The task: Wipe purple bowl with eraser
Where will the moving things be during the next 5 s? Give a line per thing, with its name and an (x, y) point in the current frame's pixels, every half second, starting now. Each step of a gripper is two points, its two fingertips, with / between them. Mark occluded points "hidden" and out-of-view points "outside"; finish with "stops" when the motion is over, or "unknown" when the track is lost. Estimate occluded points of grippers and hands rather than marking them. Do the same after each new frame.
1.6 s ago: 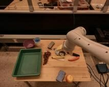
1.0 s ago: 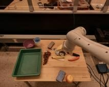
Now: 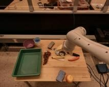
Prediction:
robot's right gripper: (70, 54)/(57, 50) (67, 51)/(55, 47) (62, 45)/(51, 41) (56, 42)/(45, 39) (55, 42)/(44, 39) (53, 41)/(42, 38) (54, 42)/(44, 39) (55, 44)/(46, 39) (55, 41)/(46, 37) (55, 42)/(47, 38) (55, 43)/(46, 39)

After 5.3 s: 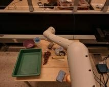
grey rectangular eraser: (51, 45) (51, 45) (51, 45) (51, 45) (50, 45) (50, 43) (50, 38) (45, 34) (38, 31) (32, 32) (30, 33)
robot's right gripper: (54, 44)/(46, 40) (54, 44)/(45, 41) (54, 44)/(46, 41) (54, 45)/(46, 42) (52, 45)/(48, 44) (50, 43)/(50, 43) (50, 37)/(50, 37) (46, 31)/(45, 31) (37, 29)/(36, 29) (30, 30)/(30, 30) (30, 31)/(29, 31)

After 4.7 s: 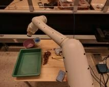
grey rectangular eraser: (30, 33) (30, 33) (29, 34) (27, 36) (27, 39) (27, 40) (27, 41) (27, 42) (28, 43) (28, 44) (28, 44)
robot's right gripper: (30, 31)/(29, 31) (30, 31)/(29, 31) (27, 33)/(27, 33) (25, 35)/(25, 35) (26, 37)/(26, 37) (26, 39)/(25, 39) (26, 40)/(26, 40) (26, 40)/(26, 40) (27, 42)/(26, 42) (26, 43)/(26, 42) (27, 43)/(26, 43)

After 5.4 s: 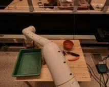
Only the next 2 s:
grey rectangular eraser: (29, 44) (30, 43) (29, 41) (26, 40) (27, 43)
robot's right gripper: (29, 43)/(28, 42) (29, 41)/(29, 41) (29, 40)/(28, 40) (26, 40)/(25, 40) (25, 42)/(25, 42)

